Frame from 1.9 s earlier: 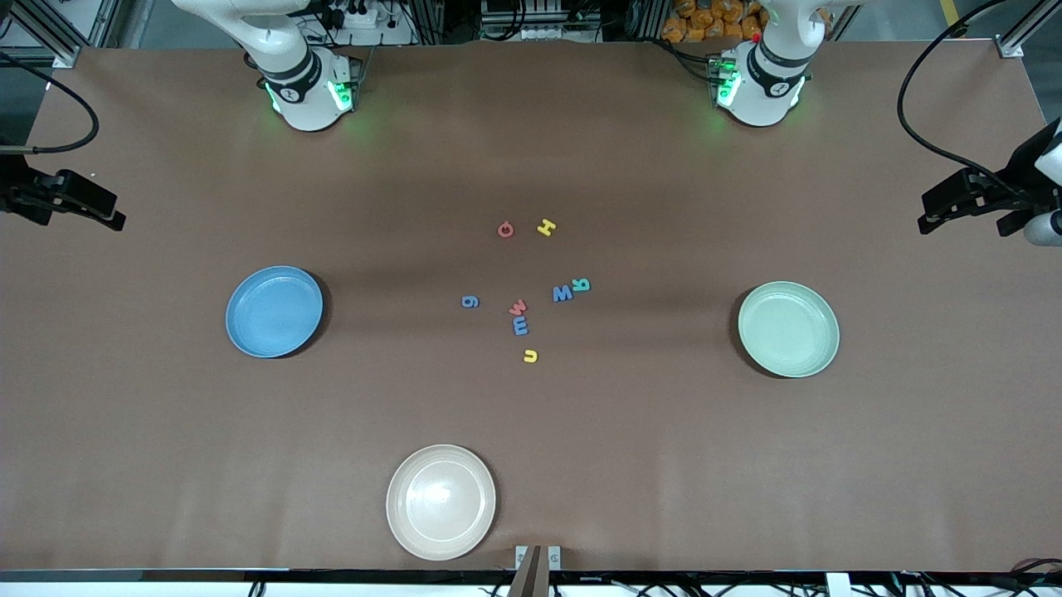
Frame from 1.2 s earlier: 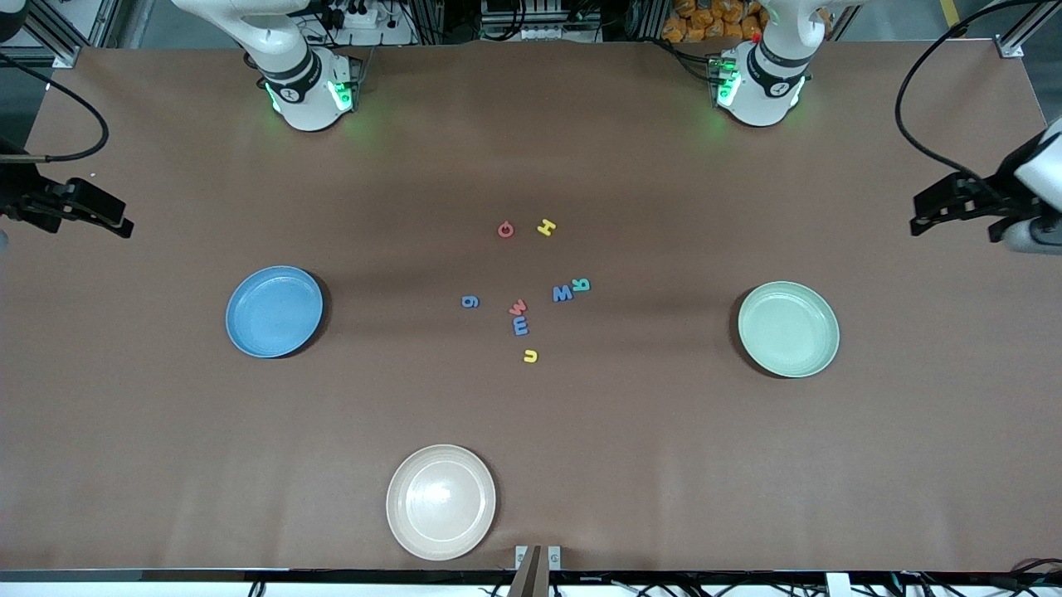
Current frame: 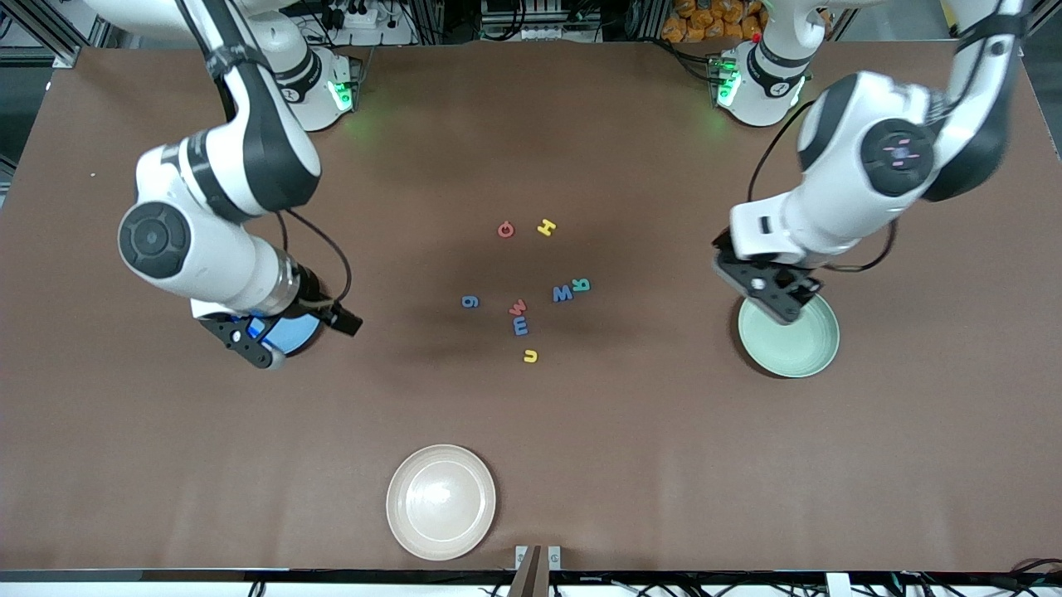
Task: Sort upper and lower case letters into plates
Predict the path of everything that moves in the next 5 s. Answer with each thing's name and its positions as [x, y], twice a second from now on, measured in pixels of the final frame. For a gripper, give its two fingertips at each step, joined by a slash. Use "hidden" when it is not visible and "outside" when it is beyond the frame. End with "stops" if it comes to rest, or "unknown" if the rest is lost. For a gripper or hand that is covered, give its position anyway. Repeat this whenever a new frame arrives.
robot's left gripper: [722, 265]/[768, 301] [681, 279]/[712, 320] [646, 281]/[668, 323] [619, 277]/[639, 317] [592, 278]/[613, 314] [580, 274]/[599, 310] [580, 274]/[597, 308] [575, 270]/[591, 304] stops
robot's right gripper: [314, 293]/[355, 322] [371, 307]/[390, 352] [413, 312]/[413, 360] [433, 304]/[430, 349] [442, 300]/[439, 345] [445, 300]/[443, 344] [462, 296]/[460, 337] [471, 287]/[468, 328] [474, 281]/[470, 321] stops

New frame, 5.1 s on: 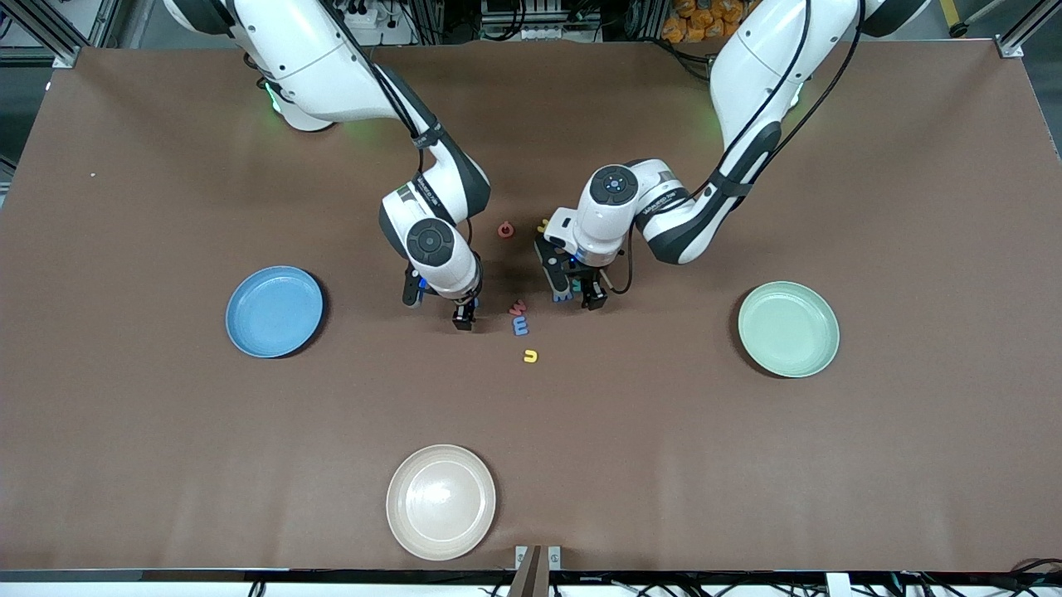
teal letter R: [581, 285] hidden hidden hidden hidden hidden hidden [793, 333] stops
blue letter g: hidden hidden hidden hidden hidden hidden hidden [336, 308] [270, 299] [255, 305] [246, 312]
robot's left gripper: [572, 276]/[585, 305] [572, 281]/[581, 301] [600, 313]/[606, 324] [661, 331]/[670, 341] [745, 327]/[759, 334] [809, 321]/[825, 326] [810, 316]/[830, 321] [788, 318]/[841, 328] [705, 309]/[758, 307] [642, 305]/[693, 299] [596, 310]/[643, 303]
robot's right gripper: [475, 279]/[470, 318] [475, 283]/[470, 317] [475, 287]/[471, 317] [474, 287]/[471, 312] [473, 290]/[472, 303] [463, 295]/[462, 307] [402, 309]/[403, 321] [335, 303]/[339, 315] [264, 289]/[270, 301] [234, 292]/[241, 302] [237, 306]/[243, 317]

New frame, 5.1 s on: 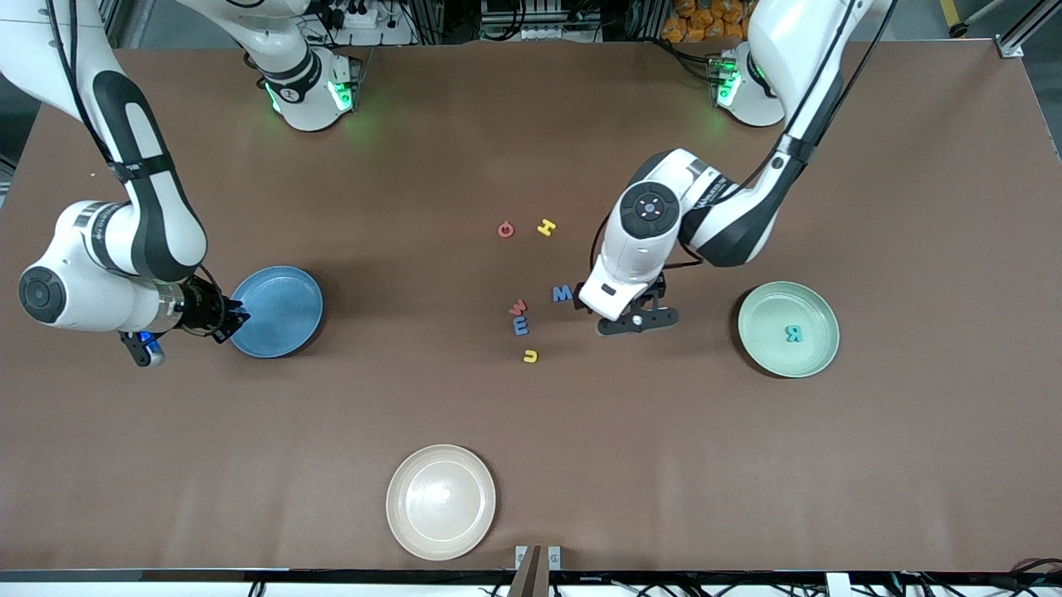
blue letter g: [244, 313] [273, 335] hidden hidden hidden hidden [277, 338] stops
robot's left gripper: [590, 309]/[637, 302] [572, 307]/[618, 301] [564, 307]/[609, 301] [550, 305]/[594, 300] [547, 301]/[589, 294] [543, 297]/[584, 290] [546, 299]/[586, 292] [552, 300]/[572, 297] [569, 321]/[589, 318] [676, 351]/[698, 348] [760, 322]/[782, 321]
robot's right gripper: [238, 306]/[244, 317] [232, 297]/[251, 332] [261, 312]/[279, 353] [328, 344]/[351, 383] [334, 362]/[367, 390] [351, 372]/[390, 392] [383, 370]/[427, 381] [395, 374]/[439, 384] [407, 375]/[449, 388] [441, 370]/[485, 383] [473, 356]/[516, 370]

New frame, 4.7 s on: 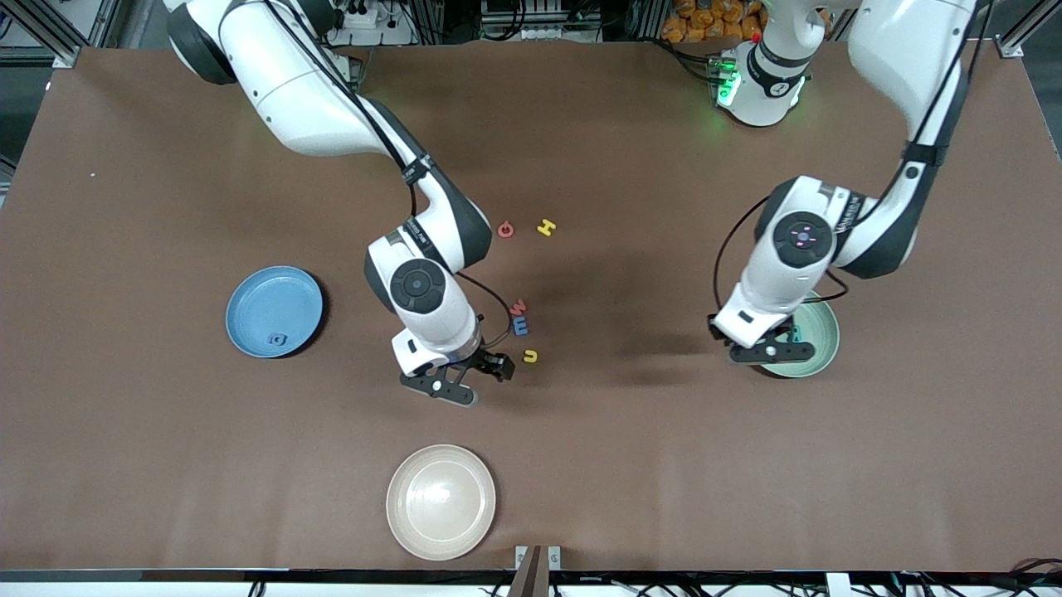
robot's left gripper: [725, 343]/[747, 342] [764, 310]/[785, 309] [757, 310]/[803, 307] [692, 296]/[737, 289] [635, 276]/[677, 262] [594, 267]/[632, 250] [572, 258]/[609, 240] [571, 261]/[607, 243] [559, 258]/[594, 238] [553, 254]/[587, 232] [546, 246]/[579, 223]
robot's right gripper: [455, 364]/[499, 377] [482, 356]/[525, 369] [480, 364]/[523, 379] [501, 355]/[543, 367] [504, 351]/[546, 363] [508, 349]/[549, 361] [511, 346]/[549, 358] [514, 350]/[543, 359] [517, 353]/[539, 359] [521, 355]/[533, 359] [512, 361]/[524, 365]

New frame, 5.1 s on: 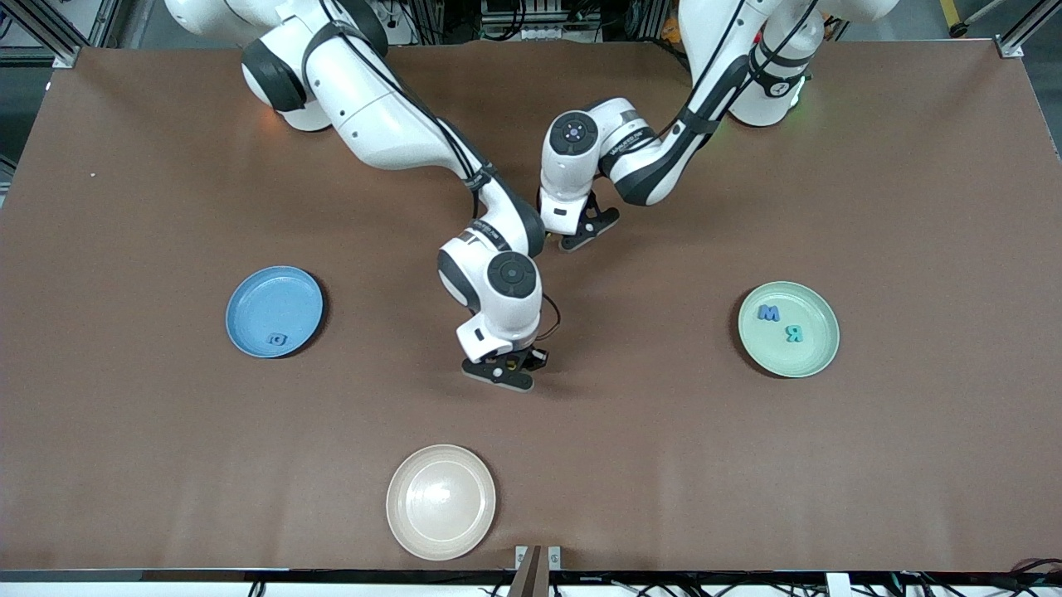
yellow letter H: hidden [546, 227] hidden hidden hidden hidden hidden hidden [820, 294] [810, 299] [799, 305]
robot's left gripper: [540, 240]/[574, 219] [531, 234]/[565, 214] [531, 231]/[564, 211] [533, 233]/[559, 217] [537, 233]/[551, 225] [572, 267]/[584, 259] [695, 275]/[711, 269] [806, 275]/[823, 271] [816, 289]/[833, 285] [794, 307]/[825, 301] [746, 309]/[792, 296]
robot's right gripper: [505, 366]/[517, 370] [455, 386]/[468, 391] [355, 381]/[367, 388] [267, 333]/[280, 338] [256, 309]/[268, 311] [245, 301]/[264, 304] [199, 309]/[239, 316] [176, 319]/[220, 325] [230, 324]/[274, 329] [333, 332]/[378, 343] [433, 349]/[479, 352]

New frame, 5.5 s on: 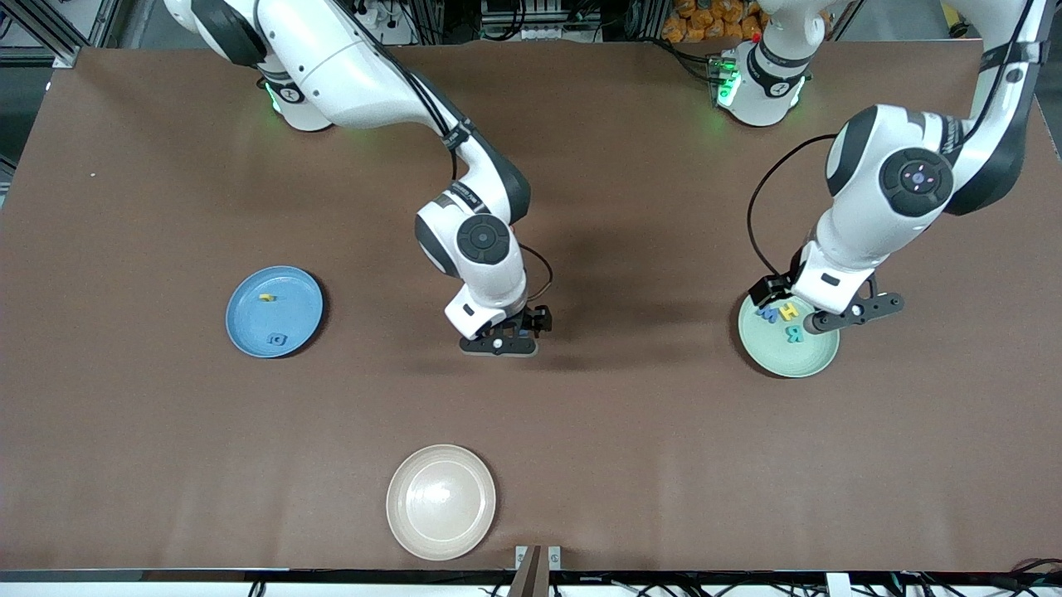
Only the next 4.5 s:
robot's left gripper: [763, 304]/[813, 291] [810, 301]/[868, 291] [864, 303]/[928, 295] [898, 290]/[967, 283] [915, 272]/[986, 265] [920, 263]/[992, 255] [923, 258]/[993, 250] [920, 253]/[990, 245] stops
robot's right gripper: [489, 332]/[534, 333] [494, 332]/[537, 334] [501, 328]/[543, 331] [501, 328]/[542, 330] [506, 329]/[537, 331] stops

